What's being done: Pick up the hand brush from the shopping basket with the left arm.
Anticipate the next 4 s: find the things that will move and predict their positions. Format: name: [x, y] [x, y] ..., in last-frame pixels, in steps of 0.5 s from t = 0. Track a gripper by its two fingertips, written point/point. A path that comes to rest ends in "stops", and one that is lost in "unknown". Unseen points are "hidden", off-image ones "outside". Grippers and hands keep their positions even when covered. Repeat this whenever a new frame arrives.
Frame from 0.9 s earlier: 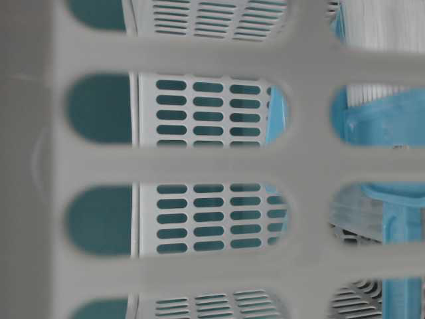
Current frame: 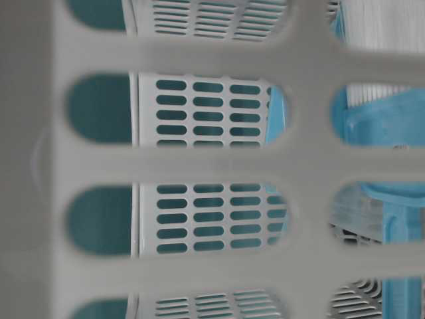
black robot gripper: outside [190, 253]/[187, 286] [289, 246]/[285, 303] [388, 259]/[414, 296] outside outside outside outside outside

